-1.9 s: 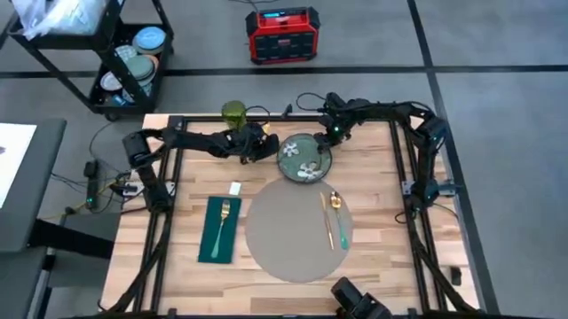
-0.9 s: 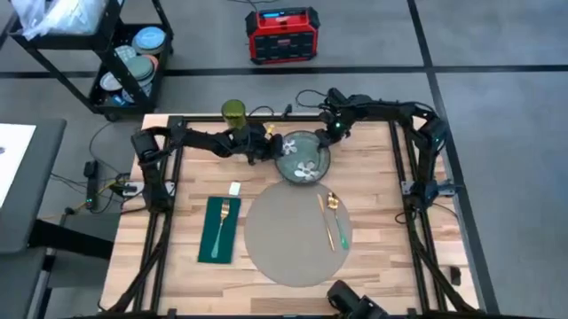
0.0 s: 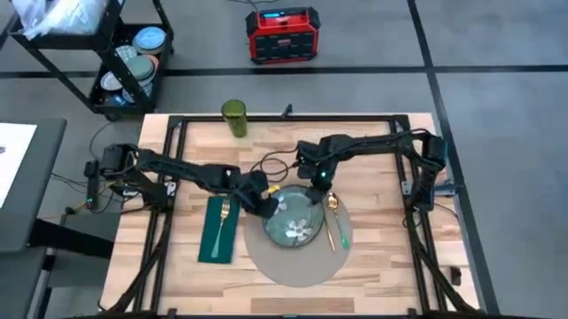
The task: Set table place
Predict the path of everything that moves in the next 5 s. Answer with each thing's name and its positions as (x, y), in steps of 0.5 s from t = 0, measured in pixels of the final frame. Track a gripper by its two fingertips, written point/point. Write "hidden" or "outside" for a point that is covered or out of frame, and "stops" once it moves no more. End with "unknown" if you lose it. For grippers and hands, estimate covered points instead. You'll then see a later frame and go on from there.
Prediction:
green plate with white flowers: (293, 215) (289, 229) (291, 230) (290, 230) (289, 230) stops
left gripper: (275, 204)/(272, 207) (270, 216)/(267, 220) (271, 218)/(269, 221) (272, 217)/(268, 222) (271, 215)/(266, 221) (270, 211)/(265, 218) (272, 206)/(267, 214) (273, 202)/(269, 210) (272, 199)/(268, 206) (272, 196)/(267, 202) (274, 191)/(270, 197)
right gripper: (311, 200)/(314, 202) (307, 213)/(311, 214) (307, 214)/(311, 216) (306, 213)/(312, 214) (305, 209)/(312, 211) (305, 197)/(313, 200) (307, 190)/(314, 193) (308, 190)/(314, 192) (308, 190)/(314, 192) (308, 190)/(314, 192) (307, 195)/(312, 197)

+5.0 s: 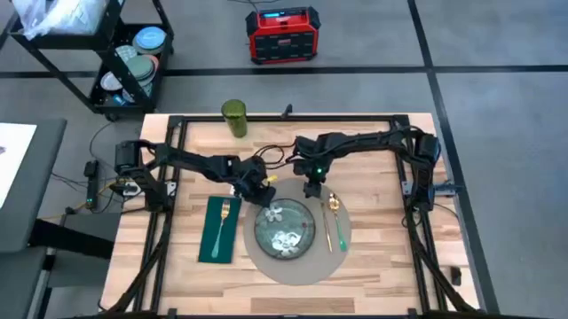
green plate with white flowers: (285, 229) (292, 236) (292, 236) (292, 236) (292, 236) (292, 236) (287, 231) (281, 225) (275, 218) stops
round grey placemat: (297, 230) (301, 237) (301, 237) (301, 237) (301, 237) (301, 237) (297, 232) (291, 227) (286, 220) stops
gold knife: (326, 222) (329, 225) (329, 225) (329, 225) (329, 225) (329, 225) (325, 222) (319, 221) (312, 216) stops
gold spoon with teal handle: (337, 221) (341, 222) (341, 222) (341, 222) (341, 222) (341, 222) (336, 221) (330, 219) (324, 214) stops
left gripper: (274, 191)/(270, 197) (271, 191)/(266, 197) (270, 187)/(265, 193) (271, 200)/(267, 206) (272, 213)/(268, 218) (270, 220)/(266, 225) (267, 217)/(263, 220) (263, 210)/(259, 214) (259, 203)/(255, 206) (250, 174)/(246, 180) (239, 141)/(236, 150)
right gripper: (307, 195)/(312, 197) (307, 198)/(312, 199) (307, 193)/(312, 195) (307, 193)/(312, 195) (307, 192)/(312, 194) (307, 194)/(312, 195) (308, 194)/(314, 196) (310, 194)/(316, 196) (310, 194)/(315, 196) (303, 167)/(308, 166) (295, 133)/(300, 129)

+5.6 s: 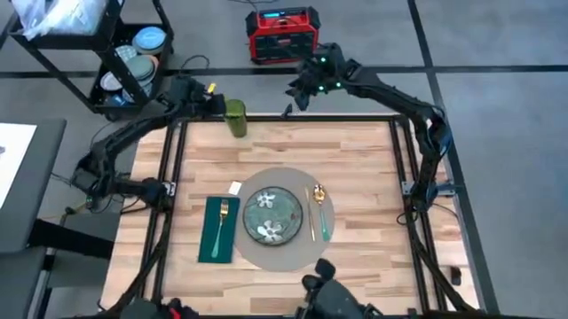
green drinking glass: (235, 118) (235, 118) (235, 118) (250, 120) (265, 121) (272, 119) (279, 118) (289, 122) stops
left gripper: (226, 101)/(224, 113) (230, 103)/(225, 114) (233, 105)/(227, 115) (246, 109)/(241, 117) (258, 113)/(254, 119) (266, 111)/(261, 116) (274, 111)/(269, 117) (281, 121)/(275, 128) (277, 131)/(270, 137) (260, 128)/(254, 134) (255, 129)/(250, 134)
right gripper: (286, 92)/(290, 85) (291, 96)/(296, 91) (296, 99)/(301, 97) (301, 105)/(305, 105) (305, 112)/(310, 112) (312, 112)/(317, 113) (318, 112)/(323, 113) (320, 107)/(325, 108) (314, 99)/(319, 102) (303, 95)/(310, 100) (296, 111)/(305, 115)

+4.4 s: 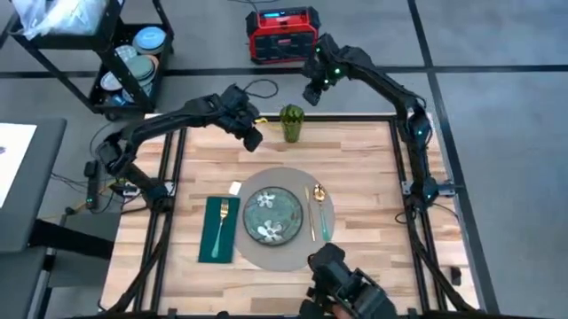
green drinking glass: (292, 123) (292, 123) (296, 131) (311, 138) (321, 149) (324, 158) stops
left gripper: (261, 128)/(255, 134) (256, 128)/(250, 134) (255, 129)/(250, 134) (255, 133)/(250, 138) (258, 144)/(253, 148) (262, 156)/(259, 160) (263, 162)/(262, 166) (260, 160)/(259, 163) (260, 157)/(259, 161) (241, 142)/(240, 145) (217, 147)/(216, 150)
right gripper: (304, 92)/(311, 97) (296, 108)/(304, 113) (299, 121)/(305, 124) (313, 130)/(318, 131) (321, 142)/(326, 143) (325, 151)/(329, 152) (329, 153)/(333, 155) (329, 151)/(333, 153) (327, 151)/(335, 154) (343, 140)/(345, 147) (354, 152)/(355, 159)

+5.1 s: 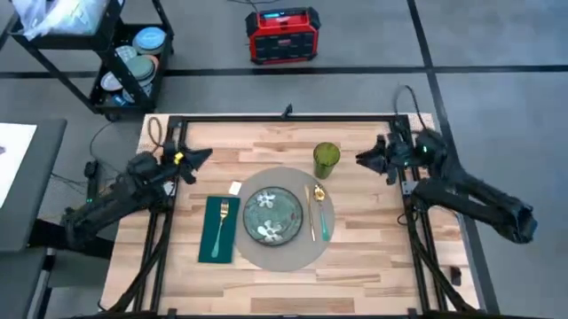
left gripper: (212, 149)/(211, 152) (217, 155)/(216, 159) (222, 161)/(221, 165) stops
right gripper: (356, 156)/(357, 162) (353, 162)/(353, 167) (349, 168)/(349, 172) (348, 173)/(348, 178) stops

